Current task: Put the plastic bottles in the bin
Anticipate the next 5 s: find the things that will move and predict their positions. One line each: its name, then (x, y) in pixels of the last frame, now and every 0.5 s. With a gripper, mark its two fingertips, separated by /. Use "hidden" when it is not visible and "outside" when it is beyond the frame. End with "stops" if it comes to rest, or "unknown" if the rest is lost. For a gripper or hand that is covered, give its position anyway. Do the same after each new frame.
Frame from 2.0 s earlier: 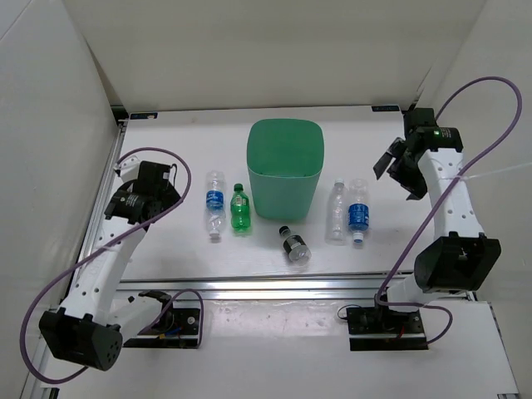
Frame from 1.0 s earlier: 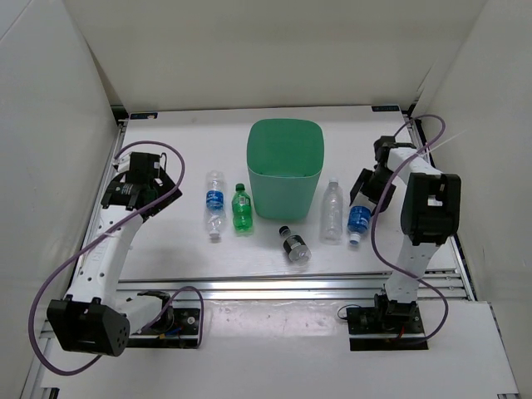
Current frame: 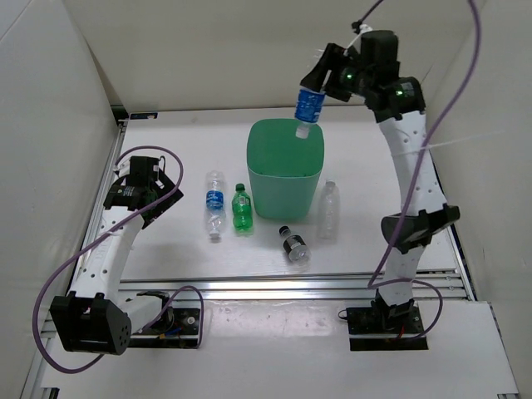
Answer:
wide blue-label bottle: (311, 96) (294, 118) (272, 164) (266, 174) stops
slim blue-label bottle: (215, 205) (215, 205) (215, 205) (215, 205) (215, 205) (214, 175) (214, 124) (268, 106) (280, 142) (282, 174) (282, 179)
clear unlabelled bottle: (329, 212) (336, 212) (345, 213) (347, 213) (344, 213) (341, 212) (339, 212) (341, 212) (340, 213) (338, 214) (334, 215)
robot's left gripper: (152, 218)/(176, 199) (154, 218)/(177, 199) (165, 223)/(187, 205) (193, 202)/(217, 193) (204, 193)/(226, 184) (212, 196)/(223, 190) (206, 112)/(219, 106) (268, 89)/(284, 88) (271, 101)/(301, 102) (203, 152)/(236, 150) (184, 185)/(216, 180)
robot's right gripper: (304, 82)/(321, 88) (286, 97)/(303, 102) (322, 90)/(350, 99) (327, 110)/(356, 119) (330, 112)/(358, 121) (329, 113)/(356, 121) (325, 114)/(351, 123) (324, 119)/(350, 128) (333, 132)/(358, 146) (334, 173)/(358, 187) (326, 202)/(346, 212)

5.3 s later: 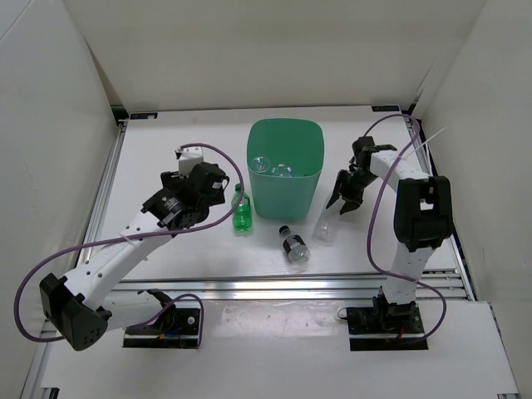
slim blue-label bottle: (282, 179) (278, 177) (283, 174) (292, 168) (290, 161) (290, 157) (293, 158) (295, 158) (296, 158) (292, 158) (287, 158)
clear unlabelled bottle: (331, 216) (333, 123) (303, 125) (264, 175) stops
green bottle: (242, 209) (232, 210) (218, 212) (204, 213) (205, 203) (218, 160) (253, 110) (278, 158) (278, 162) (281, 166) (284, 169)
robot's left gripper: (180, 194)/(211, 189) (171, 209)/(200, 199) (185, 212)/(211, 203) (188, 211)/(213, 202) (198, 220)/(208, 216) (203, 145)/(220, 138) (252, 119)/(271, 115) (225, 125)/(259, 117) (164, 212)/(191, 196) (155, 231)/(182, 213) (152, 235)/(180, 218)
robot's right gripper: (329, 208)/(339, 214) (338, 131)/(347, 136) (287, 115)/(307, 119) (300, 120)/(328, 122) (304, 128)/(332, 129) (305, 132)/(332, 134) (307, 133)/(336, 135) (314, 150)/(343, 152) (314, 233)/(340, 231) (294, 252)/(318, 243) (284, 246)/(304, 238)

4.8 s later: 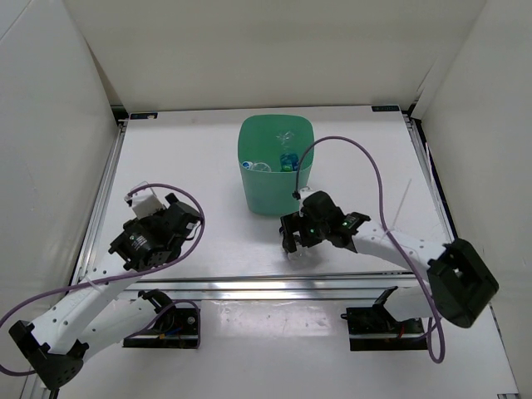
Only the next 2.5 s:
small black-label bottle: (293, 244) (299, 236) (288, 158) (264, 154) (270, 158) (272, 159)
robot's left gripper: (154, 233)/(181, 216) (150, 237)/(176, 219) (152, 238)/(178, 219) (152, 234)/(178, 215) (143, 233)/(169, 214) (116, 246)/(134, 221)
robot's right gripper: (284, 244)/(307, 235) (293, 248)/(305, 244) (289, 158)/(300, 154) (268, 151)/(297, 144) (334, 159)/(367, 163) (352, 178)/(385, 185)

